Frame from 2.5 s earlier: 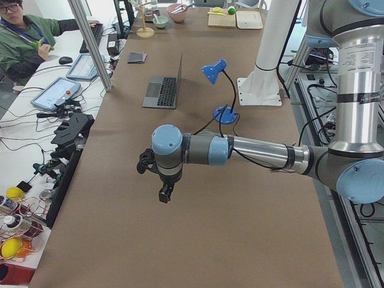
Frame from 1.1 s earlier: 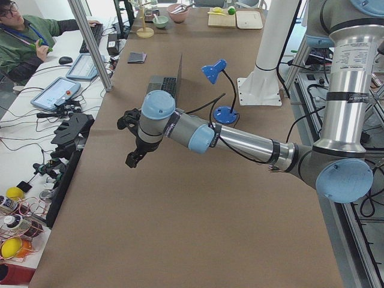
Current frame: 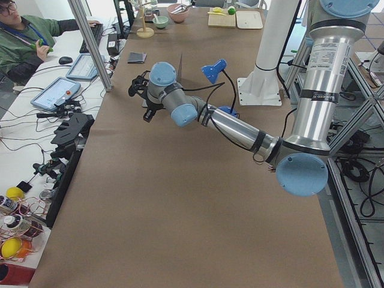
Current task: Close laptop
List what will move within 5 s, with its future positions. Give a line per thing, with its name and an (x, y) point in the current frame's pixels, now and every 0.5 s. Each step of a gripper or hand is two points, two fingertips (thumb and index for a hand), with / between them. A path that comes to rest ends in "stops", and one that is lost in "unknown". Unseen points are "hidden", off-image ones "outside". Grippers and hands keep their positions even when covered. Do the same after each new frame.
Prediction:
robot's left gripper: (148, 120)/(157, 106) (164, 95)/(164, 94) (174, 81)/(174, 81) (181, 74)/(181, 74) (189, 72)/(189, 72) (188, 75)/(188, 75) (186, 75)/(186, 75) (184, 76)/(184, 76) (182, 77)/(182, 77) (175, 79)/(175, 79) (170, 80)/(170, 80)
robot's right gripper: (193, 6)/(192, 3) (192, 17)/(192, 17) (194, 30)/(194, 30) (201, 38)/(201, 38) (201, 42)/(201, 42) (197, 49)/(197, 49) (193, 55)/(193, 55) (190, 58)/(190, 58) (184, 57)/(184, 57) (178, 59)/(178, 59) (175, 60)/(175, 60)

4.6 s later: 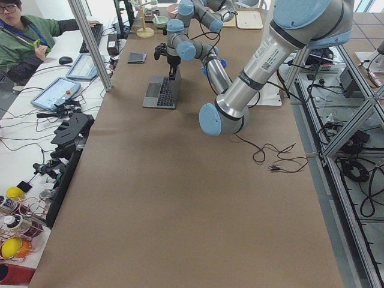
robot's left gripper: (173, 80)/(173, 80) (168, 81)/(168, 81) (162, 84)/(162, 84) (157, 87)/(157, 87) (153, 90)/(153, 90) (148, 94)/(148, 94) (145, 100)/(145, 100) (145, 104)/(145, 104) (146, 102)/(146, 102) (146, 92)/(146, 92) (148, 92)/(152, 87)
robot's right gripper: (177, 59)/(177, 59) (174, 60)/(174, 60) (170, 61)/(170, 61) (164, 64)/(164, 64) (155, 69)/(155, 69) (153, 72)/(153, 72) (153, 74)/(153, 74) (154, 78)/(154, 78) (152, 76)/(152, 76) (150, 59)/(150, 59) (160, 32)/(160, 31)

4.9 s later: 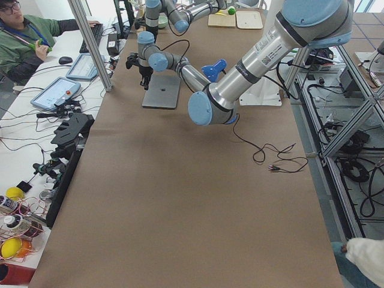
white tray: (249, 20) (249, 20) (249, 20) (250, 20) (252, 20) (255, 20) hidden hidden hidden hidden (219, 2)
passer-by's hand: outside outside outside outside (254, 18)/(256, 21) outside outside outside (229, 5)/(232, 7) outside outside
robot's left gripper: (149, 90)/(150, 87) (141, 104)/(150, 94) (137, 143)/(149, 129) (156, 194)/(167, 174) (167, 214)/(176, 192) (167, 212)/(176, 191) stops
robot's right gripper: (158, 36)/(158, 36) (172, 17)/(172, 12) (187, 1)/outside outside outside stops

